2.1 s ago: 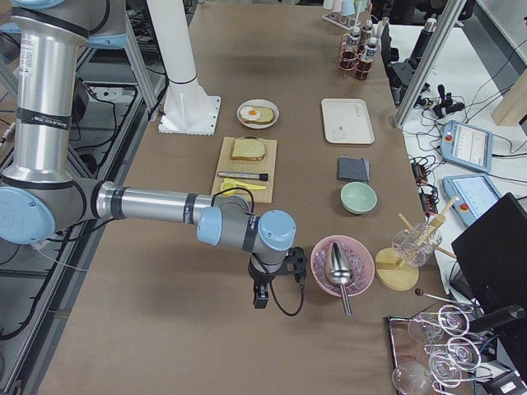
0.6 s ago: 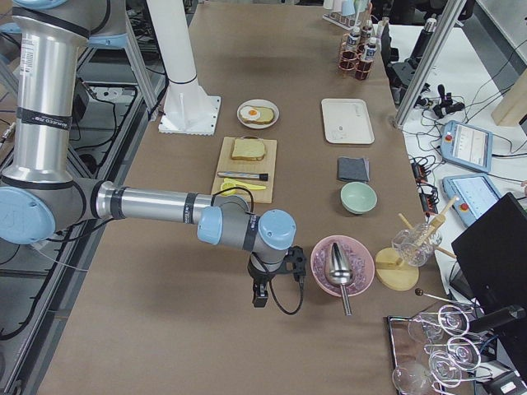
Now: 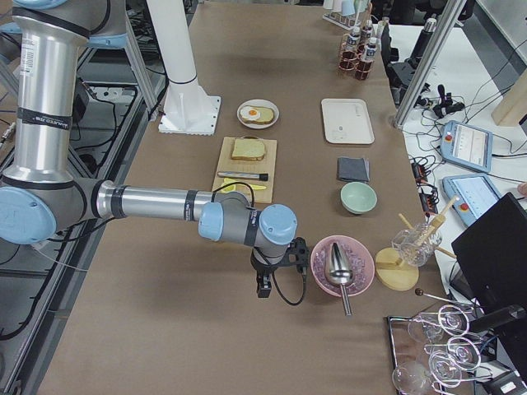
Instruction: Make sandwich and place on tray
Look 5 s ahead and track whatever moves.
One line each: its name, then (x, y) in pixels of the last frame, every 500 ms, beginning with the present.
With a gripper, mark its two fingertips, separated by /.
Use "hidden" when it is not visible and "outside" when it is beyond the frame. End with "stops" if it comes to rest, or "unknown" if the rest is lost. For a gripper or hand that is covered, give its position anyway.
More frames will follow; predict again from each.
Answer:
robot's left gripper: (288, 0)/(285, 3) outside/(287, 2) outside/(288, 3) outside/(291, 2) outside outside outside (320, 8)/(312, 12) (309, 29)/(303, 33) (302, 45)/(297, 48) (301, 48)/(296, 52)
robot's right gripper: (259, 262)/(260, 291) (259, 261)/(260, 290) (260, 260)/(261, 290) (260, 260)/(262, 289) (259, 261)/(261, 290) (263, 260)/(267, 289) (279, 246)/(286, 274) (293, 211)/(300, 237) (285, 169)/(287, 192) (268, 151)/(266, 171) (259, 147)/(257, 163)

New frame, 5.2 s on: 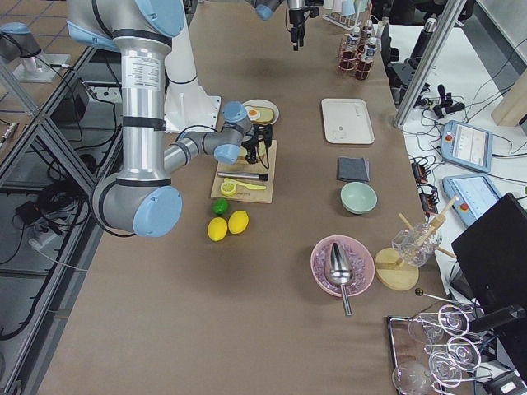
plain bread slice: (249, 149) (249, 149) (250, 146) (252, 141) (255, 127) (258, 111) stops
robot's right gripper: (258, 148)/(256, 163) (254, 153)/(253, 162) (253, 154)/(253, 161) (257, 152)/(257, 155) (264, 133)/(264, 135) (261, 112)/(261, 113) (257, 110)/(257, 111) (258, 114)/(258, 115) (260, 115)/(260, 116) (262, 115)/(262, 116) (267, 107)/(266, 120)

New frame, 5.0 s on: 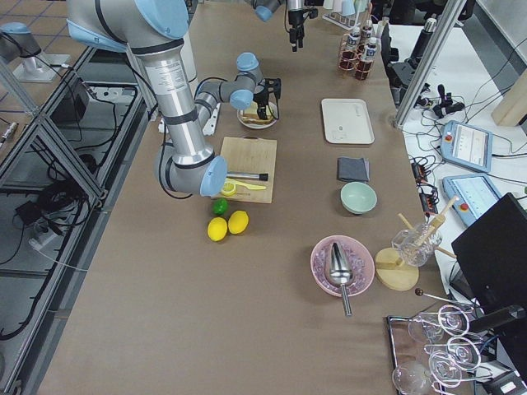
plain bread slice: (258, 109) (258, 109) (258, 109) (258, 109) (258, 109) (258, 109) (258, 109) (257, 109) (257, 109) (260, 108) (273, 105)
round white plate: (258, 114) (258, 114) (258, 114) (258, 114) (258, 114) (258, 114) (258, 114) (258, 114) (258, 114) (261, 113) (273, 110)
bread slice with fried egg: (258, 115) (258, 115) (258, 115) (258, 115) (258, 115) (258, 115) (258, 115) (257, 116) (257, 116) (260, 115) (273, 111)
robot's left gripper: (300, 49)/(295, 53) (295, 57)/(291, 60) (284, 73)/(282, 76) (275, 83)/(272, 87) (271, 88)/(268, 92) (268, 92)/(265, 97) (267, 100)/(264, 103) (265, 102)/(264, 104) (263, 103)/(262, 105) (263, 104)/(263, 104) (276, 97)/(276, 97)
robot's right gripper: (267, 107)/(266, 120) (286, 113)/(284, 129) (300, 141)/(301, 160) (299, 197)/(304, 221) (291, 238)/(300, 265) (282, 250)/(291, 278) (282, 251)/(290, 279) stops

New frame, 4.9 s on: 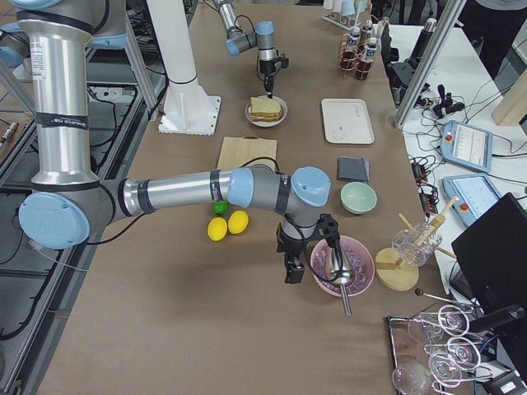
plain bread slice: (265, 106) (292, 101) (313, 101) (328, 106) (344, 111) (350, 113) stops
round white plate: (266, 111) (292, 106) (313, 106) (329, 110) (344, 114) (351, 117) stops
bread slice with fried egg: (265, 113) (291, 107) (312, 107) (327, 112) (343, 117) (349, 119) stops
robot's left gripper: (270, 100)/(270, 100) (292, 94)/(292, 94) (322, 92)/(322, 92) (339, 100)/(339, 100) (347, 102)/(347, 102) (350, 100)/(351, 104) (340, 87)/(341, 93) (313, 67)/(313, 72) (301, 36)/(298, 41) outside/(302, 6) outside
robot's right gripper: (281, 253)/(288, 281) (279, 255)/(287, 283) (279, 257)/(286, 285) (279, 257)/(286, 285) (280, 259)/(287, 288) (281, 264)/(289, 293) (280, 266)/(288, 295) (279, 267)/(286, 296) (279, 267)/(286, 296) (277, 268)/(284, 297) (275, 269)/(281, 299)

